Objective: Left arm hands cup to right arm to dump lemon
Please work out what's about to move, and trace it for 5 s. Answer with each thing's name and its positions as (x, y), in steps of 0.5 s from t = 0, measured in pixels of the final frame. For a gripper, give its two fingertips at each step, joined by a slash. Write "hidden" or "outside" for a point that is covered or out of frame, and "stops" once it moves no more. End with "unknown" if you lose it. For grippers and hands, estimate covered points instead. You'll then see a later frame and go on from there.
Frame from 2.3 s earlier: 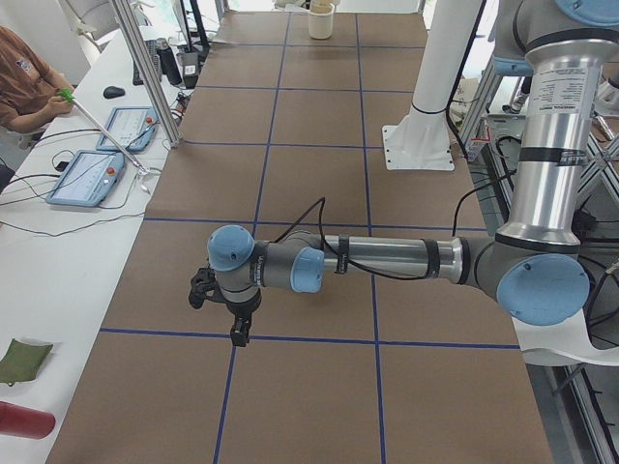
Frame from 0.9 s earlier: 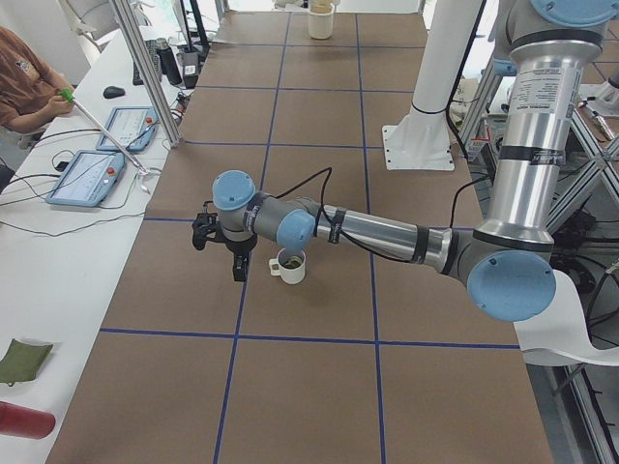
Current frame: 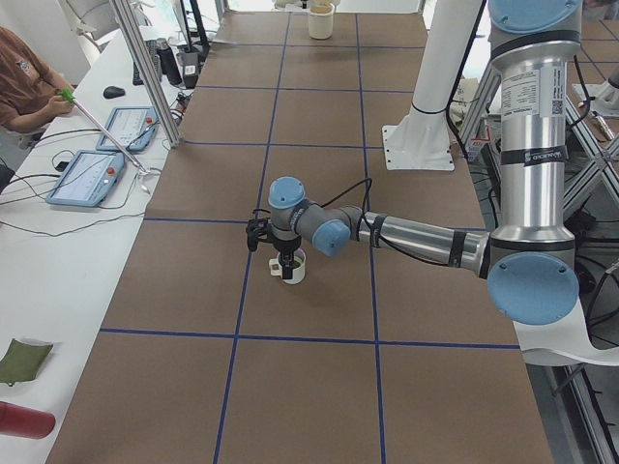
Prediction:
white mug: (289, 266) (290, 263) (291, 261) (291, 255) (272, 225) (264, 200) (257, 174) (249, 149) (253, 132) (259, 116) (265, 107)
robot's left gripper: (286, 277)/(286, 251) (291, 285)/(291, 260) (289, 280)/(289, 265) (293, 261)/(293, 260) (274, 230)/(274, 229) (248, 189)/(248, 188) (242, 162)/(241, 161) (253, 145)/(252, 144) (256, 125)/(255, 124) (261, 112)/(261, 111) (270, 104)/(269, 104)
robot's right gripper: (305, 10)/(303, 3) (305, 10)/(303, 4) (305, 10)/(303, 4) (297, 8)/(295, 2) (288, 14)/(285, 7) (275, 34)/(271, 26) (271, 59)/(263, 50) (279, 75)/(269, 66) (291, 94)/(279, 81) (295, 101)/(284, 87) (296, 103)/(285, 88)

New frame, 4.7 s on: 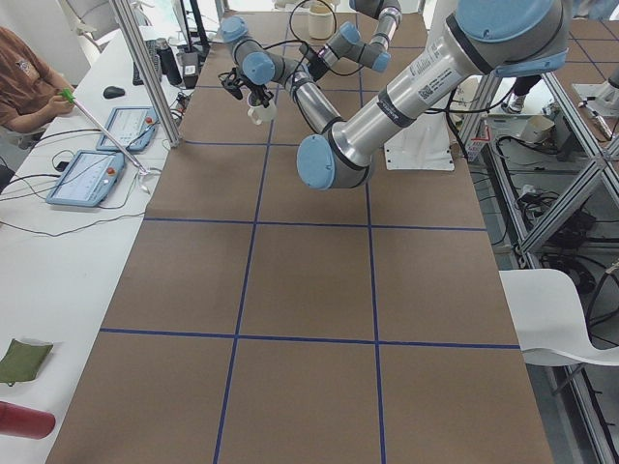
white mug: (261, 109) (268, 105) (275, 101) (281, 99) (284, 98) (286, 98) (287, 98) (287, 97) (287, 96) (286, 68) (285, 41)
robot's left gripper: (266, 107)/(265, 107) (273, 103)/(272, 103) (280, 99)/(279, 98) (284, 97)/(284, 97) (288, 95)/(288, 95) (291, 94)/(290, 94) (292, 95)/(291, 94) (294, 98)/(285, 87) (288, 100)/(275, 85) (272, 112)/(259, 96) (263, 125)/(250, 109)
robot's right gripper: (296, 102)/(285, 88) (296, 103)/(285, 89) (295, 103)/(284, 88) (294, 102)/(284, 88) (294, 102)/(283, 88) (293, 103)/(283, 88) (292, 102)/(283, 89) (292, 103)/(283, 91) (291, 101)/(283, 89) (285, 83)/(279, 71) (277, 53)/(273, 40)

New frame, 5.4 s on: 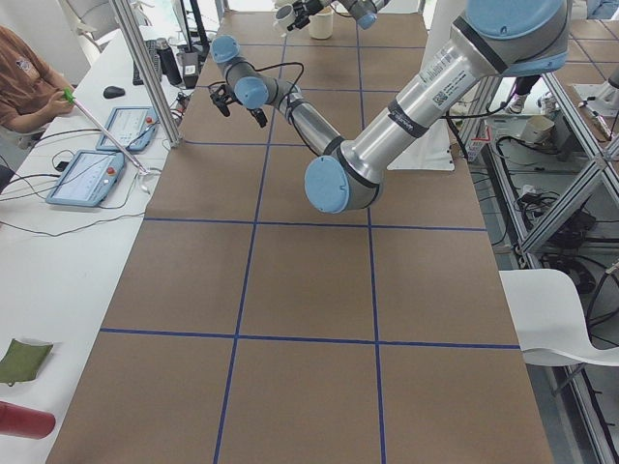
white mug: (284, 18) (296, 13) (309, 9) (315, 5) stops
robot's left gripper: (263, 126)/(250, 109) (264, 124)/(251, 107) (264, 123)/(252, 106) (265, 122)/(253, 105) (265, 120)/(253, 103) (262, 117)/(250, 99) (260, 113)/(247, 94) stops
robot's right gripper: (288, 30)/(284, 19) (304, 11)/(301, 3) (313, 11)/(309, 5) (321, 8)/(317, 6) (319, 1)/(318, 5) outside/(318, 6) outside/(315, 5) outside/(314, 2) outside/(316, 2) stops

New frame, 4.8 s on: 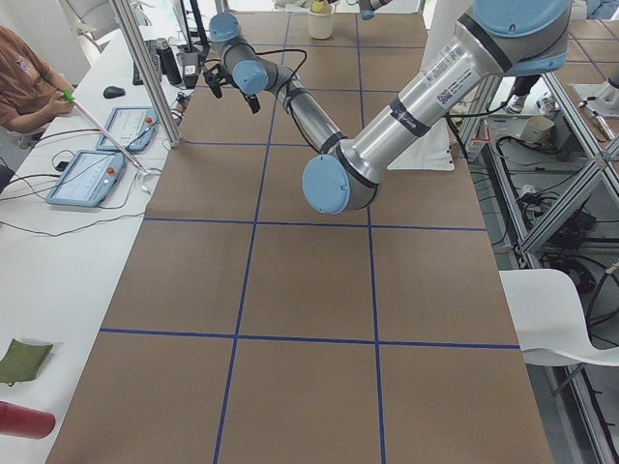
white mug: (316, 1) (316, 1) (316, 1) (316, 1) (316, 1) (316, 1) (316, 1) hidden hidden (278, 2) (268, 12)
robot's right gripper: outside/(319, 1) outside outside outside outside outside outside outside outside outside (261, 9)/outside

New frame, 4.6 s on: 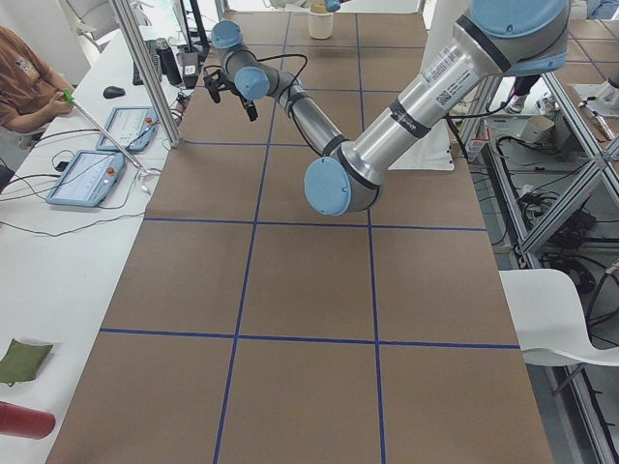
white mug: (278, 2) (267, 13) (256, 24) hidden hidden hidden hidden hidden hidden hidden hidden
robot's left gripper: (253, 120)/(244, 100) (253, 121)/(245, 101) (253, 121)/(245, 101) (256, 118)/(248, 98) (259, 110)/(251, 90) (260, 105)/(253, 85) (264, 96)/(259, 74) (270, 88)/(267, 66) (266, 87)/(264, 66) (267, 86)/(265, 73) (268, 84)/(267, 74)
robot's right gripper: outside (260, 11)/(259, 0) (256, 38)/(253, 23) (256, 62)/(253, 45) (261, 71)/(257, 53) (267, 77)/(264, 58) (268, 83)/(265, 63) stops

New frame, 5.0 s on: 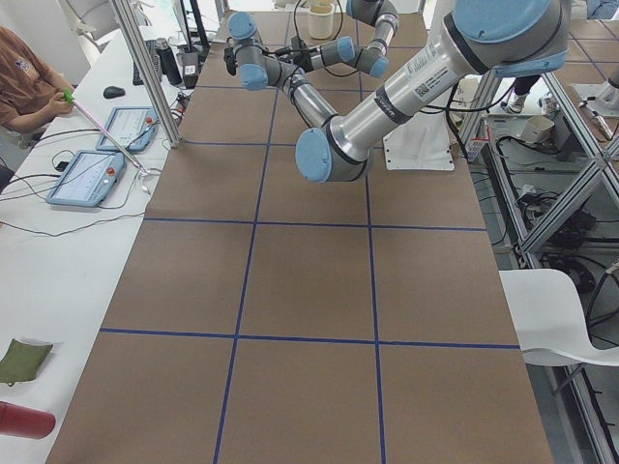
white mug: hidden hidden hidden hidden hidden hidden hidden hidden (171, 145) (190, 172) (207, 196)
robot's left gripper: (268, 84)/(267, 74) (269, 82)/(269, 75) (270, 81)/(269, 77) (270, 80)/(270, 80) (265, 80)/(265, 80) (250, 78)/(250, 77) (225, 78)/(225, 77) (197, 108)/(197, 107) (176, 139)/(176, 138) (185, 173)/(185, 172) (215, 211)/(215, 210)
robot's right gripper: (268, 83)/(266, 64) (268, 83)/(266, 64) (269, 83)/(266, 64) (269, 84)/(267, 63) (270, 84)/(267, 63) (270, 84)/(267, 63) (269, 82)/(267, 62) (257, 72)/(254, 53) (242, 51)/(239, 37) (246, 38)/(243, 28) (259, 28)/(258, 22)

